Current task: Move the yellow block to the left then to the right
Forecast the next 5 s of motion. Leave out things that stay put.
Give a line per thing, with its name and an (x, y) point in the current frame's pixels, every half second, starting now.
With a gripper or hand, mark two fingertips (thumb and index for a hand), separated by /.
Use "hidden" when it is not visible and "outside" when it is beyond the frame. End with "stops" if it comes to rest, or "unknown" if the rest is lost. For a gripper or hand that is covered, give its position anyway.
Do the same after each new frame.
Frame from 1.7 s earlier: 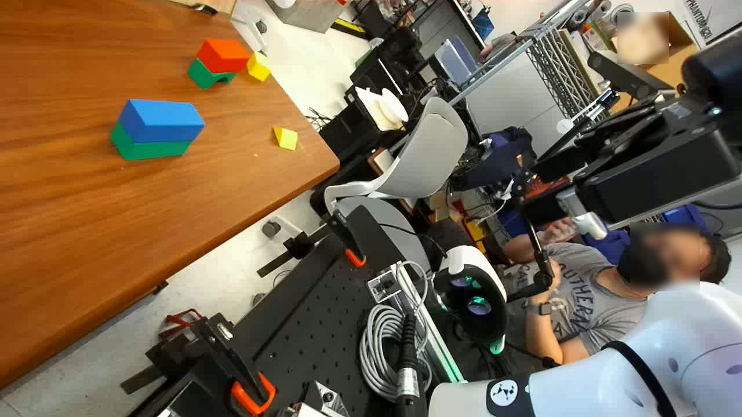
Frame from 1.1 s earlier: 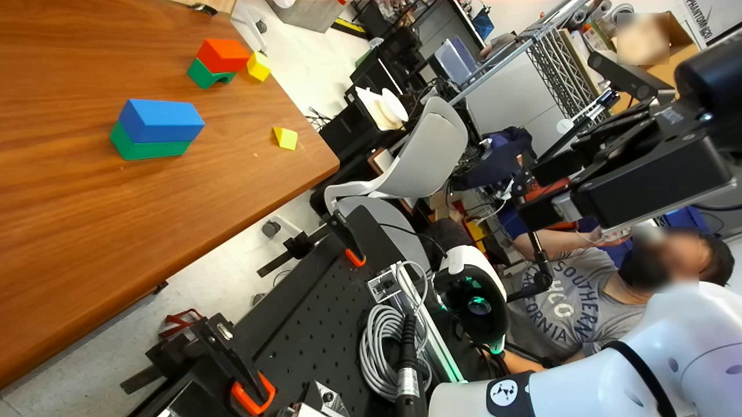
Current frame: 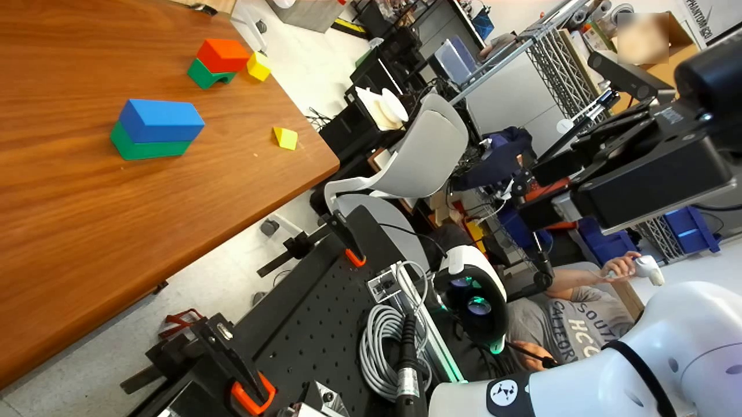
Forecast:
human hand on the right: (635, 255)/(632, 269) (588, 244)/(589, 253) (540, 238)/(551, 244) (516, 228)/(525, 236) (501, 220)/(510, 228) (489, 215)/(499, 221) (483, 211)/(493, 217) (480, 210)/(490, 215) (479, 210)/(488, 214) (480, 210)/(490, 214) (487, 210)/(497, 215)
human hand on the left: (518, 343)/(526, 360) (514, 349)/(515, 363) (508, 353)/(508, 366) stops
gripper: (537, 178)/(525, 217) (531, 185)/(517, 218) (464, 172)/(435, 182) (400, 185)/(363, 187) (366, 183)/(327, 175) (338, 166)/(295, 155) (316, 150)/(270, 137) (306, 139)/(258, 126) (303, 135)/(255, 123) (296, 137)/(251, 127) (287, 135)/(267, 131)

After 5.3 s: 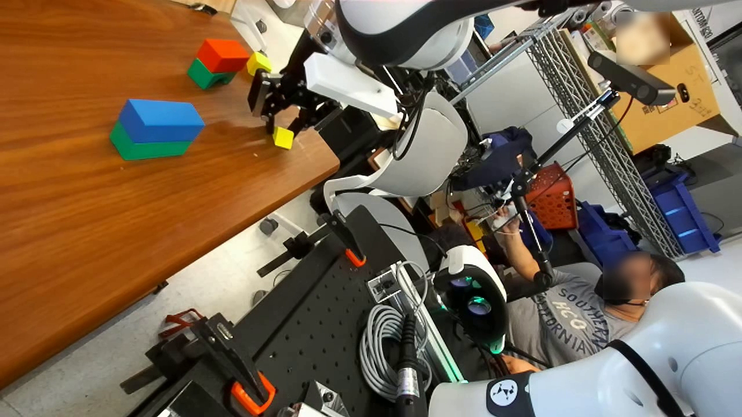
yellow triangular block: (283, 138) (274, 129) (265, 150) (262, 161) stops
human hand on the right: (497, 210)/(507, 217) (500, 214)/(509, 221) (491, 220)/(501, 226) (489, 221)/(499, 227) (496, 220)/(505, 227) (505, 219)/(514, 227) (514, 218)/(522, 227) (499, 218)/(507, 225) (485, 220)/(494, 226) stops
gripper: (288, 136)/(268, 132) (280, 128)/(258, 123) (268, 148)/(245, 146) (269, 159)/(246, 158) (285, 157)/(238, 155) (306, 143)/(251, 137) (321, 146)/(267, 140) (319, 151)/(265, 146) (310, 157)/(256, 155) (295, 169)/(241, 168) (283, 168)/(245, 168)

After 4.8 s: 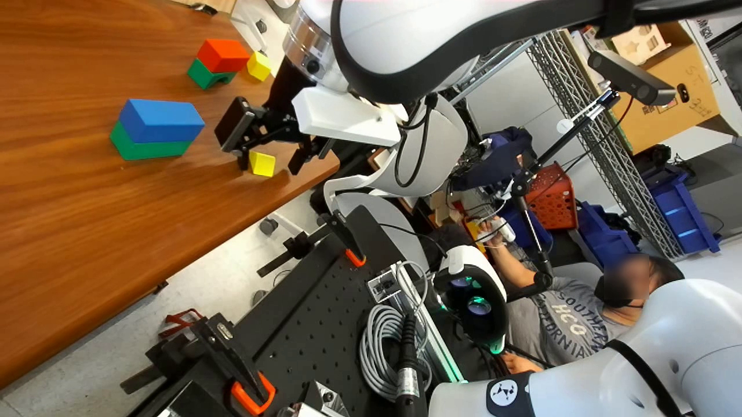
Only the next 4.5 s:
yellow triangular block: (261, 163) (268, 158) (276, 153) (292, 147) (303, 141) (300, 138) stops
human hand on the right: (482, 221)/(493, 227) (489, 217)/(499, 223) (496, 212)/(505, 219) (492, 207)/(500, 213) (478, 205)/(488, 210) (473, 207)/(483, 210) (490, 206)/(499, 212) (525, 210)/(533, 218) (542, 222)/(550, 231) (537, 228)/(545, 237)
gripper: (291, 169)/(241, 168) (279, 166)/(257, 166) (275, 162)/(251, 159) (301, 152)/(280, 149) (311, 147)/(292, 143) (307, 141)/(288, 138) (312, 139)/(283, 135) (316, 124)/(268, 114) (330, 100)/(282, 90) (347, 101)/(302, 94)

